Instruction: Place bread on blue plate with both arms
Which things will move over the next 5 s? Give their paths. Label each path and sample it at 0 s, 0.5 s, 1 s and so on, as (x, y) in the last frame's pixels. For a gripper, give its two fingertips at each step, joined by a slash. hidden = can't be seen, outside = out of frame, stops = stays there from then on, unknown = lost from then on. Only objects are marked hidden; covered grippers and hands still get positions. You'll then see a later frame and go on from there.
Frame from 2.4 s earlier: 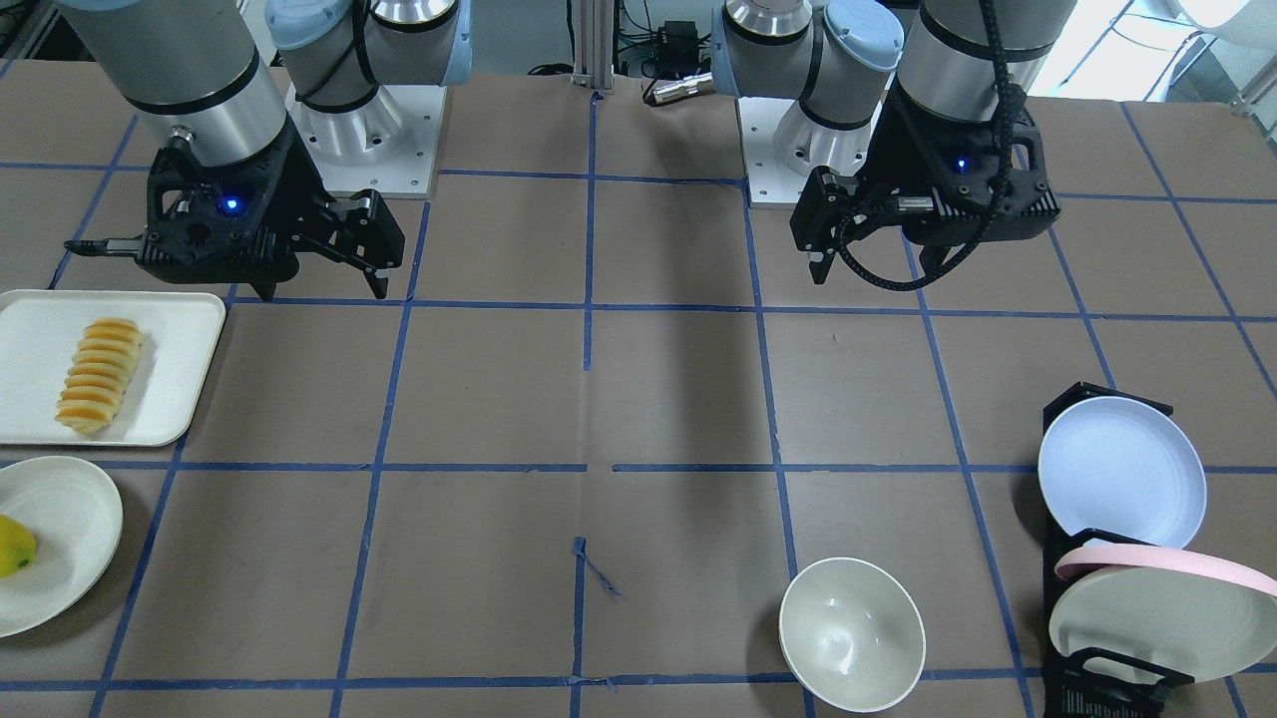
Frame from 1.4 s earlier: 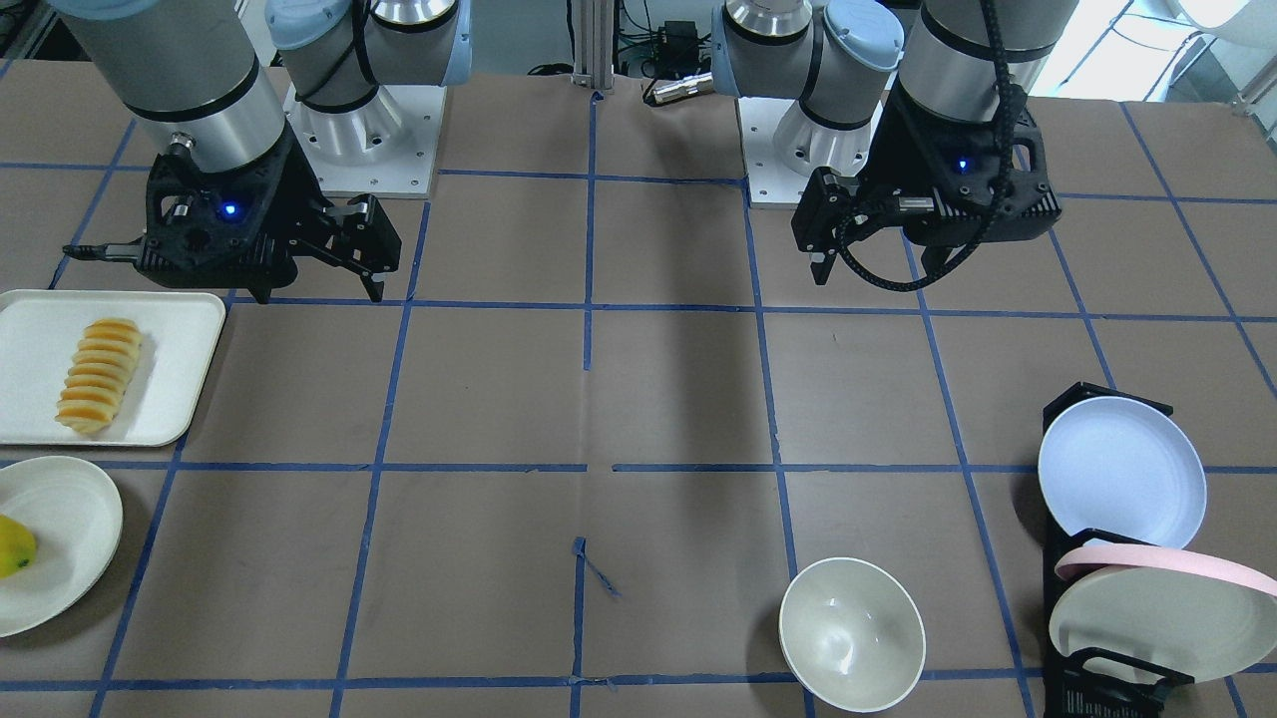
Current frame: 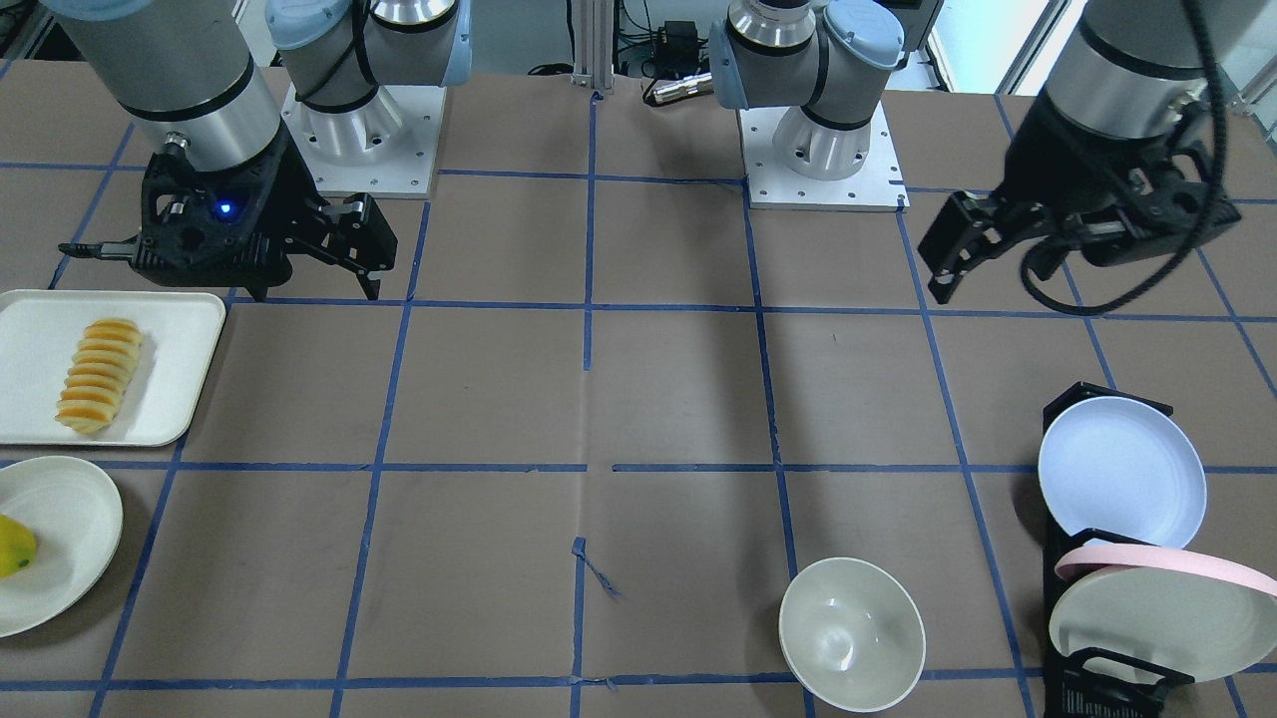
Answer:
robot's left gripper: (1036, 276)/(945, 298) (1201, 307)/(1144, 350) (1242, 379)/(1201, 423) (1234, 422)/(1199, 465) (1216, 434)/(1185, 472) (1190, 446)/(1179, 459) (1180, 447)/(1180, 447) (1165, 416)/(1165, 416) (1149, 382)/(1149, 382) (1166, 401)/(1166, 401) (1191, 448)/(1178, 459)

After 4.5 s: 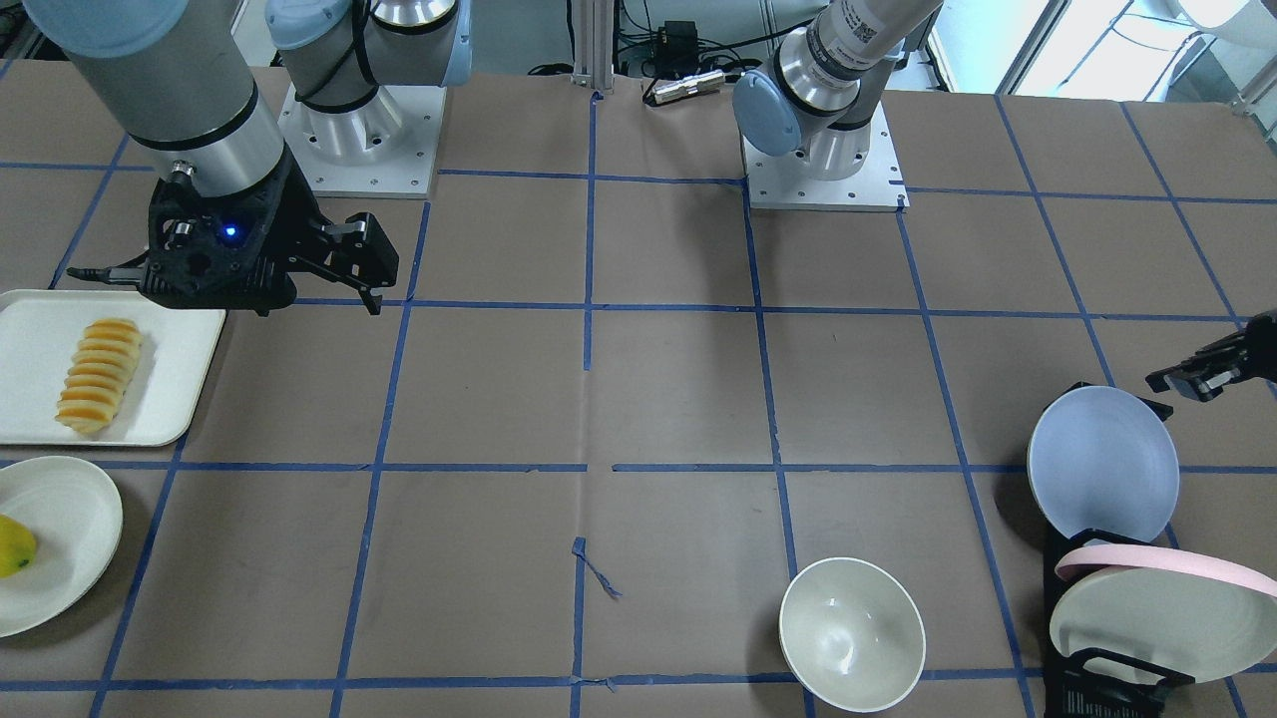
ridged yellow bread: (98, 375) (98, 375) (98, 375) (98, 375) (98, 375) (98, 375) (95, 377) (91, 379) (85, 383) (76, 397) (172, 420)
blue plate: (1103, 465) (1105, 464) (1107, 463) (1079, 456) (1029, 444) (978, 432) (850, 436) (710, 442) (592, 449) (587, 459) (589, 460)
robot's left gripper: (1160, 395)/(1160, 395) (1193, 447)/(1180, 457) (1172, 454)/(1162, 462) (1162, 453)/(1162, 453) (1146, 418)/(1146, 418) (1061, 379)/(1061, 379) (907, 371)/(907, 371) (757, 366)/(757, 366) (654, 402)/(654, 402) (659, 415)/(659, 415) (725, 393)/(672, 402)
robot's right gripper: (377, 308)/(277, 309) (376, 306)/(276, 307) (346, 317)/(247, 316) (261, 334)/(169, 328) (172, 352)/(90, 350) (159, 364)/(82, 365) (137, 359)/(60, 362) (146, 365)/(76, 369) (102, 378)/(74, 379) (86, 389)/(73, 390) (128, 398)/(118, 400)

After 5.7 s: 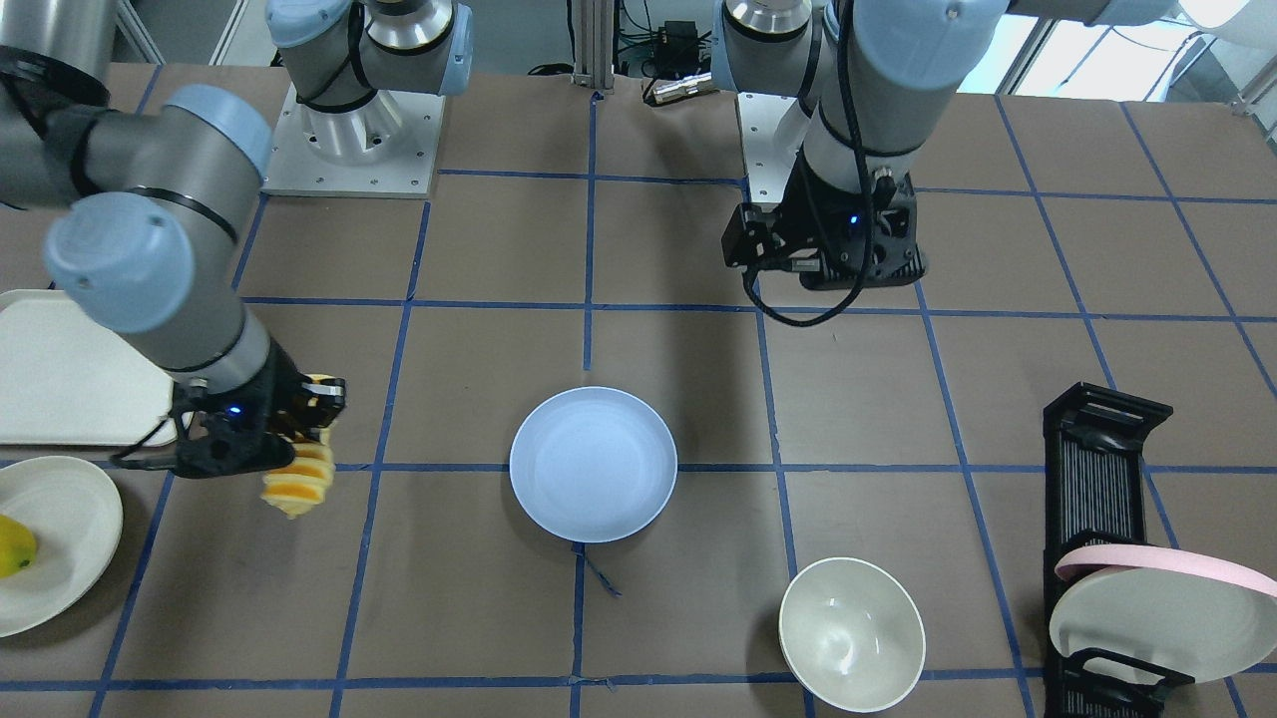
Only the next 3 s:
ridged yellow bread: (303, 451) (401, 457) (498, 463) (566, 466) stops
robot's right gripper: (392, 446)/(383, 447) (536, 447)/(528, 447) (581, 451)/(572, 451) (617, 448)/(553, 448) (592, 436)/(510, 432) (417, 392)/(319, 389) (316, 305)/(213, 300)

